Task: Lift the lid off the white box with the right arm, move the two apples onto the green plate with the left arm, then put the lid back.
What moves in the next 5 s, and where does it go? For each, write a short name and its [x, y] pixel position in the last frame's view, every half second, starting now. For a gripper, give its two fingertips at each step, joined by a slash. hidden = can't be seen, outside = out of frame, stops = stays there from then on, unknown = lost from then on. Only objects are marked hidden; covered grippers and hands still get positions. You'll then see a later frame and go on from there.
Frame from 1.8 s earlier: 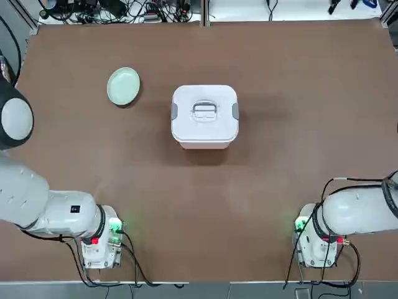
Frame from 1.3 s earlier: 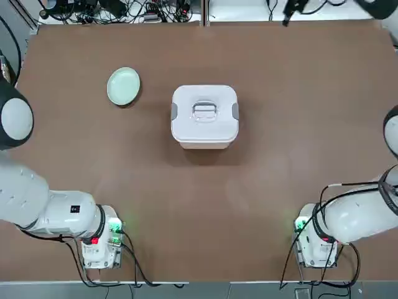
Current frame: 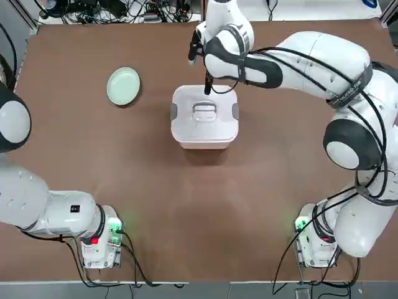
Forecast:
white lid with grey handle: [205, 113] [205, 113] [205, 113] [205, 113] [205, 113] [205, 113] [206, 107] [218, 89] [244, 65] [269, 49] [289, 42]
right gripper: [207, 95]/[208, 81] [207, 102]/[208, 89] [208, 108]/[208, 95] [206, 110]/[207, 98] [206, 109]/[206, 101] [207, 106]/[207, 103] [209, 101]/[209, 98] [221, 82]/[222, 78] [248, 57]/[249, 54] [274, 42]/[274, 39] [293, 35]/[294, 32]

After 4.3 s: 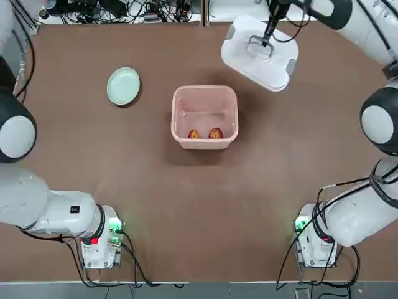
white lid with grey handle: [260, 53] [284, 44] [291, 42] [293, 42] [295, 43] [296, 44] stops
left gripper: outside [157, 44]/[180, 40] [175, 71]/[198, 70] [191, 98]/[212, 98] [192, 111]/[213, 112] [189, 121]/[208, 122] [185, 130]/[204, 131] [185, 137]/[203, 138] stops
right gripper: [264, 45]/[265, 42] [288, 37]/[288, 34] [295, 35]/[295, 32] [297, 35]/[298, 32] [299, 36]/[299, 33] [300, 37]/[301, 34] stops

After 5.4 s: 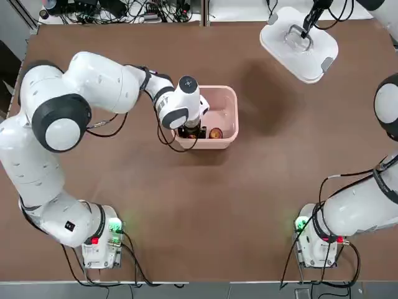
small red-yellow apple: [193, 136] [192, 135] [192, 130] [191, 114] [160, 79] [122, 63] [115, 66] [116, 72] [120, 82] stops
left gripper: [185, 138]/[201, 138] [186, 136]/[199, 137] [186, 130]/[199, 131] [184, 115]/[198, 114] [153, 79]/[168, 78] [116, 63]/[129, 63] [110, 67]/[121, 66] [112, 73]/[121, 73] [116, 83]/[125, 82] [130, 77]/[144, 76] [145, 70]/[162, 70]

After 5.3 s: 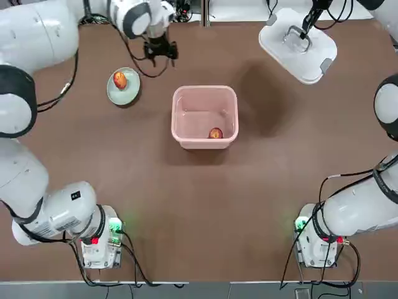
white lid with grey handle: [298, 46] [297, 48] [296, 50] [296, 52] stops
dark red apple: [216, 135] [216, 135] [216, 135] [216, 135] [216, 135] [216, 135] [216, 135] [216, 135] [216, 135] [215, 134] [210, 123]
left gripper: [154, 67]/[173, 66] [175, 87]/[193, 87] [195, 108]/[213, 108] [206, 121]/[223, 121] [207, 132]/[225, 131] [209, 137]/[226, 137] [210, 138]/[227, 138] [209, 137]/[225, 137] [208, 136]/[223, 136] [208, 134]/[223, 134] [201, 122]/[218, 121]
right gripper: [302, 39]/[303, 36] [302, 41]/[303, 38] [302, 42]/[302, 39] [301, 44]/[302, 41] [301, 45]/[301, 41] stops

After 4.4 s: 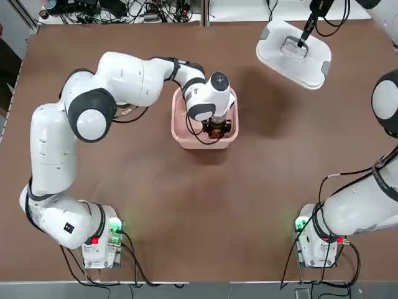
white lid with grey handle: [294, 54] [294, 54] [294, 55] [286, 60] [266, 63] [247, 72] [231, 82] [222, 95] [217, 106] [212, 113] [208, 115]
dark red apple: [216, 135] [213, 127] [195, 107] [160, 76] [136, 65] [131, 74] [127, 82] [126, 86] stops
left gripper: [208, 136]/[223, 136] [205, 126]/[221, 126] [186, 105]/[204, 104] [151, 72]/[169, 71] [128, 60]/[144, 61] [123, 71]/[138, 72] [120, 80]/[134, 81] [120, 84]/[133, 85] [120, 86]/[134, 87] [119, 82]/[134, 84] [110, 59]/[127, 63]
right gripper: [300, 47]/[300, 44] [300, 47]/[300, 44] [300, 48]/[300, 45] [291, 53]/[292, 49] [270, 55]/[271, 52] [251, 64]/[252, 61] [235, 75]/[235, 72] [224, 88]/[225, 85] [220, 99]/[220, 96] [215, 106]/[215, 103] [211, 108]/[211, 105]

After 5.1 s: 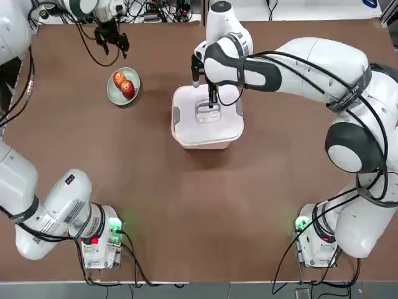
left gripper: [108, 54]/[125, 58] [96, 39]/[115, 44] [91, 32]/[108, 39] [81, 23]/[99, 29] [71, 18]/[89, 23] [61, 12]/[78, 17] outside outside outside outside outside
right gripper: [211, 108]/[211, 105] [209, 107]/[209, 104] [206, 108]/[206, 105] [207, 108]/[207, 104] [207, 108]/[207, 104] [207, 111]/[207, 103] [207, 114]/[208, 101] [215, 91]/[216, 76] [245, 63]/[253, 50] [276, 35]/[290, 24] [299, 19]/[318, 14]

